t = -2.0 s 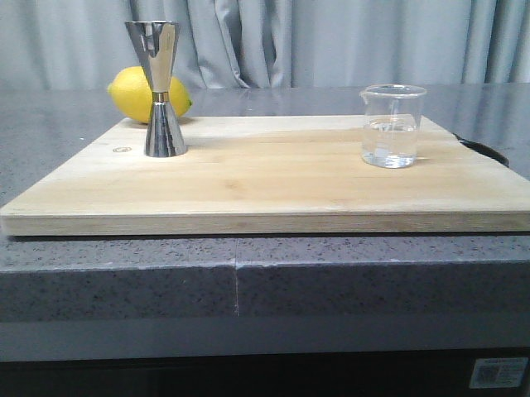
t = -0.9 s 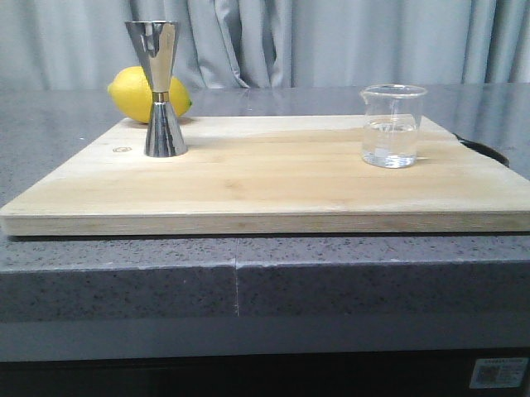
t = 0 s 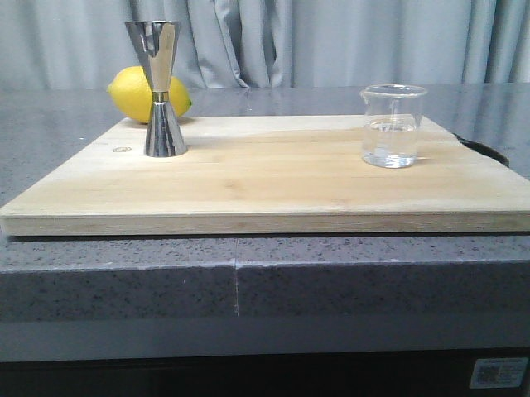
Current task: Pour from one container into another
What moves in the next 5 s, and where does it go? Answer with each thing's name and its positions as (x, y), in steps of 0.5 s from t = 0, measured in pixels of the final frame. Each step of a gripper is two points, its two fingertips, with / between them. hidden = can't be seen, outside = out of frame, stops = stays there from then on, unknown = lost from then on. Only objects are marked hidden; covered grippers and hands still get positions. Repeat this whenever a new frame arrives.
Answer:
robot's left gripper: outside outside outside outside outside outside (53, 11)/(64, 7) (59, 20)/(76, 17) (110, 74)/(126, 75) (141, 97)/(156, 97) (167, 91)/(182, 96)

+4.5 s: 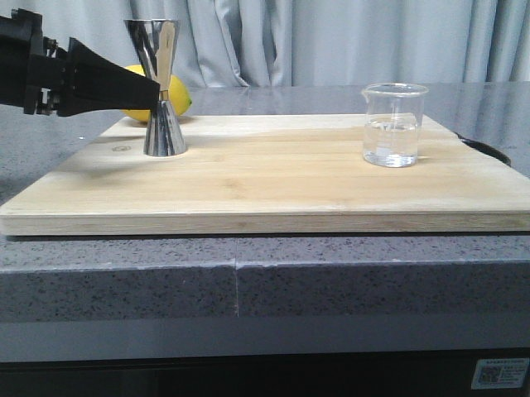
robot's left gripper: (141, 97)/(156, 97) (167, 91)/(182, 96) (170, 95)/(185, 102) (171, 99)/(182, 104) (169, 100)/(180, 107) (167, 101)/(179, 108) (193, 127)/(204, 135) (200, 118)/(211, 125) stops

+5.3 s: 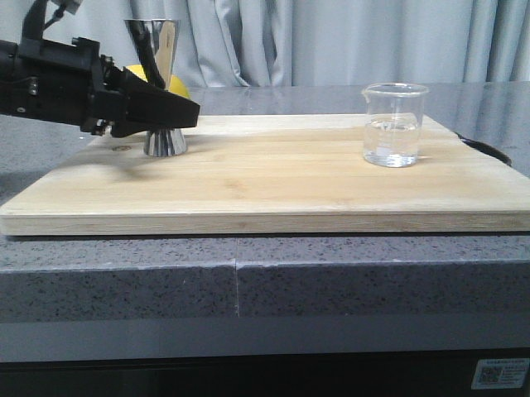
steel jigger: (158, 87) (158, 86) (159, 86) (161, 85) (161, 79) (161, 55) (172, 57) stops
robot's left gripper: (190, 112)/(200, 117) (193, 104)/(200, 106) (195, 103)/(199, 105) (197, 100)/(200, 101) (197, 93)/(199, 94) (196, 71)/(199, 72) (209, 72)/(212, 73) stops
robot's right gripper: outside outside outside outside (505, 49)/outside outside (482, 88)/outside (409, 129)/(462, 121) (391, 133)/(441, 126) (371, 122)/(419, 113) (362, 122)/(409, 113)

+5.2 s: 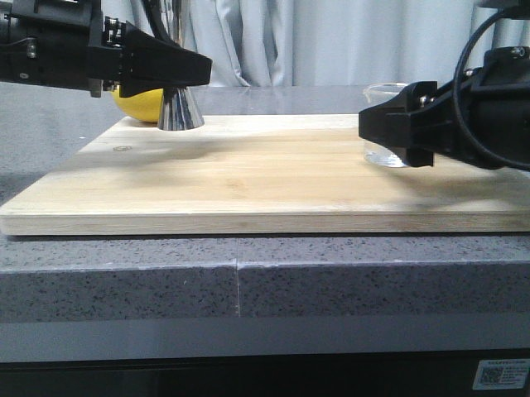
steel jigger: (172, 57) (172, 57) (172, 57) (172, 57) (172, 57) (172, 57) (172, 57) (175, 58) (181, 59) (194, 62) (208, 65)
small glass beaker: (393, 125) (393, 125) (393, 125) (393, 125) (394, 124) (395, 124) (393, 122) (384, 104) (367, 72) hidden hidden
robot's left gripper: (209, 72)/(211, 73) (209, 72)/(211, 73) (209, 72)/(211, 73) (209, 72)/(211, 73) (209, 72)/(211, 73) (209, 72)/(211, 73) (209, 72)/(211, 73) (209, 72)/(211, 73) (217, 72)/(220, 73) (229, 73)/(231, 75) (244, 75)/(247, 76)
robot's right gripper: (361, 118)/(408, 110) (359, 129)/(405, 121) (353, 123)/(398, 115) (355, 123)/(392, 116) (356, 122)/(390, 116) (356, 122)/(390, 116) (356, 120)/(390, 114) (348, 111)/(381, 104) (336, 66)/(368, 58) outside outside

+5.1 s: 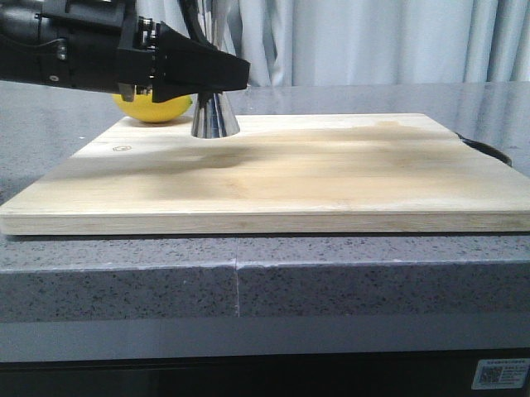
steel jigger: (210, 65) (223, 68) (228, 69) stops
robot's left gripper: (247, 75)/(250, 76) (264, 77)/(267, 78) stops

